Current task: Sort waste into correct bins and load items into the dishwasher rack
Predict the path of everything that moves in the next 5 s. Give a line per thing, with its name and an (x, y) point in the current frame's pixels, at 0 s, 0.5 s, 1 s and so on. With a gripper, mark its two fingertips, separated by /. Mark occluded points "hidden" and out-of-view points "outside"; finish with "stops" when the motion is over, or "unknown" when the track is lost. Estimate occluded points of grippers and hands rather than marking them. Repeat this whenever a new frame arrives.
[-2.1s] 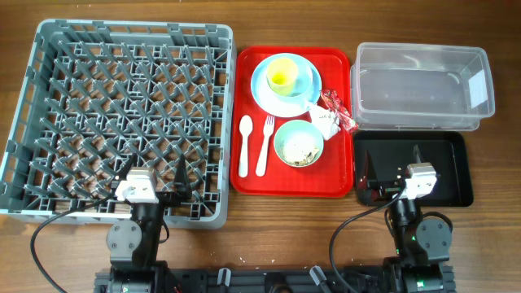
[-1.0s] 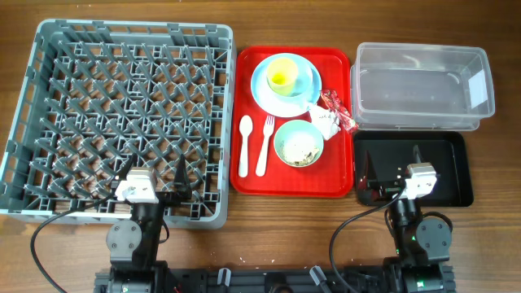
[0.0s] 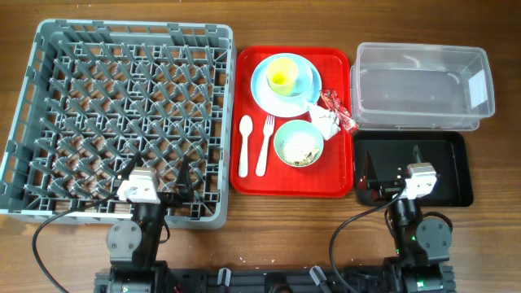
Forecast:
white plastic fork: (265, 145) (265, 145) (265, 145) (265, 145) (265, 145) (265, 145) hidden hidden hidden hidden (221, 152)
black tray: (413, 168) (413, 168) (413, 168) (413, 168) (413, 168) (413, 168) (413, 168) (413, 168) (416, 168) (420, 168) (423, 168)
robot's left gripper: (141, 154)/(184, 157) (145, 151)/(189, 157) (164, 113)/(205, 128) (256, 149)/(260, 149) (257, 143)/(265, 143) (261, 143)/(270, 144) (237, 115)/(237, 115) (216, 135)/(216, 135) (214, 119)/(233, 117) (228, 131)/(231, 131) (215, 121)/(233, 120)

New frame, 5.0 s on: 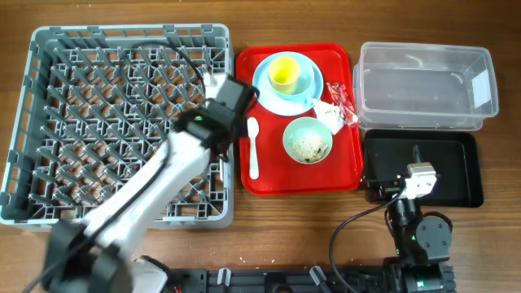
white plastic spoon: (253, 147) (253, 148) (252, 148) (249, 150) (249, 150) (253, 152) hidden (217, 159) stops
robot's left gripper: (215, 121)/(233, 120) (265, 173)/(266, 173) (251, 188)/(251, 188) (259, 144)/(268, 144) (247, 141)/(250, 141) (256, 149)/(256, 149) (215, 131)/(215, 131) (201, 141)/(217, 140) (141, 119)/(170, 105) (103, 136)/(147, 110) (102, 137)/(147, 111)
robot's right gripper: (367, 150)/(413, 146) (367, 150)/(413, 146) (367, 150)/(413, 146) (367, 150)/(413, 146) (367, 150)/(413, 146) (367, 150)/(413, 146) (367, 150)/(413, 147) (367, 150)/(413, 146) (360, 154)/(402, 150) (302, 97)/(318, 97) (222, 119)/(229, 118)

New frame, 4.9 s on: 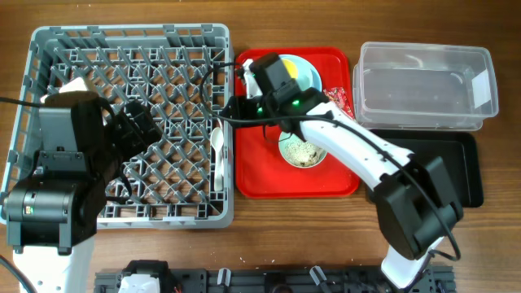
white plastic fork: (221, 150) (218, 149) (213, 151) stops
white plastic spoon: (217, 159) (216, 157) (210, 159) (207, 159) stops
mint green bowl: (304, 144) (304, 144) (304, 144) (304, 144) (301, 145) (293, 146) stops
crumpled white napkin: hidden (326, 120) (326, 120) hidden (324, 120) hidden (316, 125) stops
rice and food scraps: (304, 152) (304, 152) (304, 152) (304, 152) (301, 153) (294, 154) stops
red serving tray: (296, 122) (296, 122) (296, 122) (296, 122) (294, 123) (287, 124) stops
clear plastic bin: (426, 86) (426, 86) (426, 86) (426, 86) (426, 86) (426, 86) (425, 86) (420, 87) (414, 88) stops
robot's right gripper: (224, 114)/(238, 113) (219, 117)/(222, 117) (213, 117)/(216, 117) (217, 109)/(231, 110) (243, 131)/(243, 131) (233, 136)/(234, 136) (407, 74)/(407, 74) (365, 94)/(365, 94) (366, 82)/(371, 81) (381, 160)/(381, 160) (374, 157)/(374, 157)

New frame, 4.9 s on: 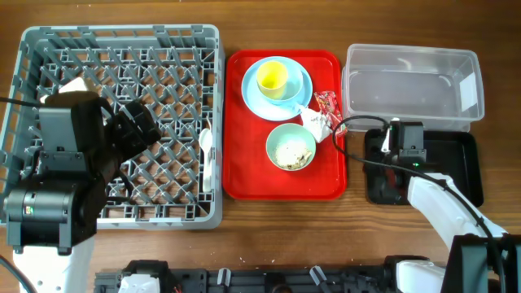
mint green bowl: (291, 146) (291, 146) (291, 146) (291, 146) (294, 146) (308, 147) (330, 149) (352, 151) (398, 154) (405, 144) (397, 151)
rice and food scraps: (292, 155) (292, 155) (292, 155) (292, 155) (295, 155) (308, 155) (330, 157) (352, 159) (406, 175) stops
black tray: (423, 168) (406, 168) stops
robot's right gripper: (377, 158)/(378, 158) (351, 152)/(351, 152) (354, 124)/(372, 123) (248, 154)/(285, 141) (270, 160)/(279, 157) (277, 159)/(277, 159) (280, 170)/(283, 169) (308, 158)/(308, 158) (397, 147)/(397, 147) (419, 135)/(419, 135) (412, 138)/(412, 138)

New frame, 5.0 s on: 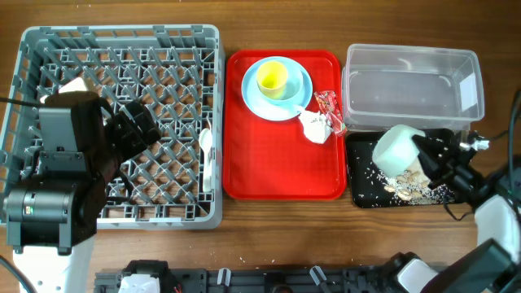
mint green bowl: (397, 151) (284, 172) (281, 168) stops
crumpled white napkin: (314, 126) (314, 126) (314, 126) hidden hidden (377, 96) stops
red candy wrapper: (331, 112) (331, 112) (331, 112) (329, 113) (328, 114) (328, 114) hidden (328, 114) hidden hidden (424, 106)
robot's right gripper: (412, 138)/(412, 138) (267, 175)/(268, 175) (269, 133)/(290, 127) (303, 135)/(324, 133) (380, 62)/(381, 62) (364, 69)/(395, 72) (309, 122)/(323, 120) (318, 116)/(331, 116) (370, 66)/(370, 67) (435, 66)/(485, 88) (442, 153)/(496, 176)

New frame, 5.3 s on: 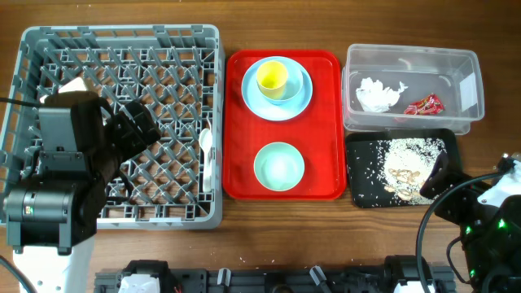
mint green bowl: (279, 167) (279, 167) (279, 167) (279, 167) (276, 168) (272, 170) (263, 149) (239, 96) (216, 43) (194, 78) (189, 85)
robot's left gripper: (101, 137)/(146, 111) (132, 139)/(173, 117) (275, 170)/(313, 170) (299, 168)/(305, 168) (296, 175)/(299, 175) (296, 175)/(298, 176) (295, 177)/(297, 177) (317, 142)/(317, 142) (210, 28)/(210, 28) (177, 63)/(178, 55) (190, 38)/(230, 28)

